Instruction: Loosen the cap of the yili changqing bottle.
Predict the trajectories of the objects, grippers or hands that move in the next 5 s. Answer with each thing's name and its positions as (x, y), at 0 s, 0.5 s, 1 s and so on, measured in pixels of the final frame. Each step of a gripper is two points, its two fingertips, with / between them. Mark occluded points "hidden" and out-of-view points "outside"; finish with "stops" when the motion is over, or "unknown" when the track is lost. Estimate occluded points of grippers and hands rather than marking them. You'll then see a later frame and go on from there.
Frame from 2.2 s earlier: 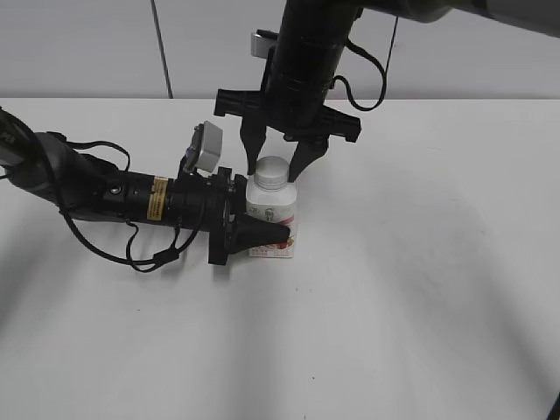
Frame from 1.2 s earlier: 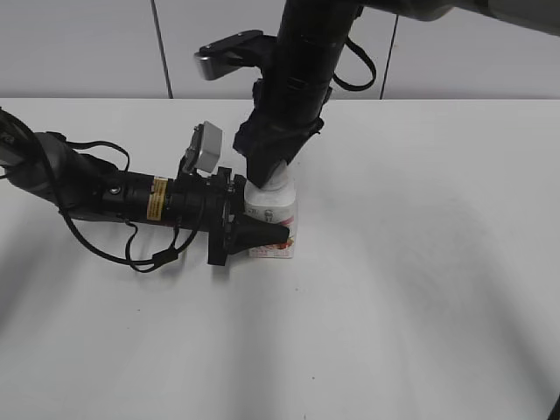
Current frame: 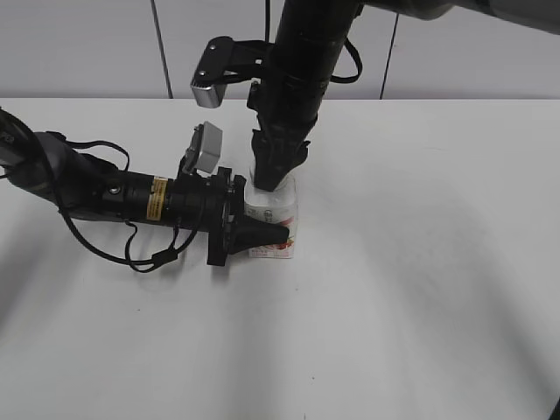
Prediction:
robot's right gripper: (265, 186)/(266, 163) (264, 190)/(266, 159) (263, 176)/(267, 141) (246, 133)/(281, 112) (240, 121)/(293, 125) (240, 140)/(292, 146) (241, 161)/(291, 165) (243, 169)/(292, 173) (249, 169)/(287, 172) (252, 171)/(285, 170) (257, 178)/(279, 164)

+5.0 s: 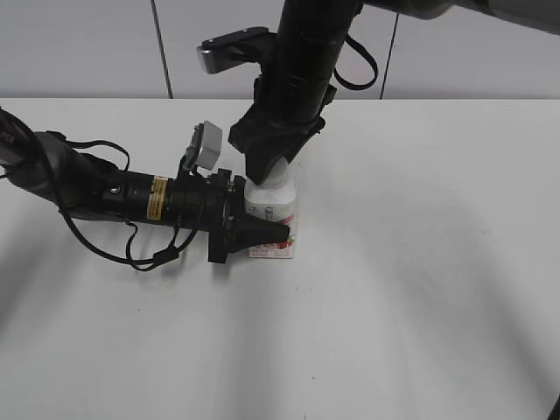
white bottle cap: (271, 167) (271, 165) (281, 152) (322, 135) (388, 107) (452, 126) (476, 195) (491, 216) (494, 219) stops
robot's right gripper: (257, 178)/(279, 164) (261, 180)/(275, 161) (261, 164)/(275, 145) (298, 147)/(318, 130) (366, 112)/(392, 108) (434, 131)/(460, 131) (462, 194)/(489, 197) (477, 215)/(505, 217) (479, 215)/(508, 217) (474, 216)/(514, 219) (474, 216)/(514, 219)

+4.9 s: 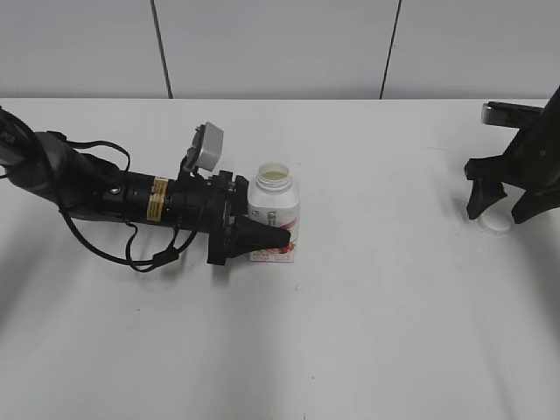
robot's left gripper: (288, 217)/(290, 239) (288, 211)/(291, 237) (289, 187)/(291, 216) (289, 142)/(291, 171) (236, 66)/(259, 88) (75, 7)/(122, 17) (50, 80)/(99, 80) (74, 109)/(125, 107) (48, 131)/(102, 132) (2, 111)/(62, 112) outside
robot's right gripper: (474, 216)/(514, 219) (474, 217)/(514, 220) (474, 217)/(514, 220) (476, 221)/(516, 225) (467, 177)/(507, 184) (473, 145)/(514, 154) (481, 125)/(523, 133) (484, 107)/(527, 117) (525, 92)/outside outside outside

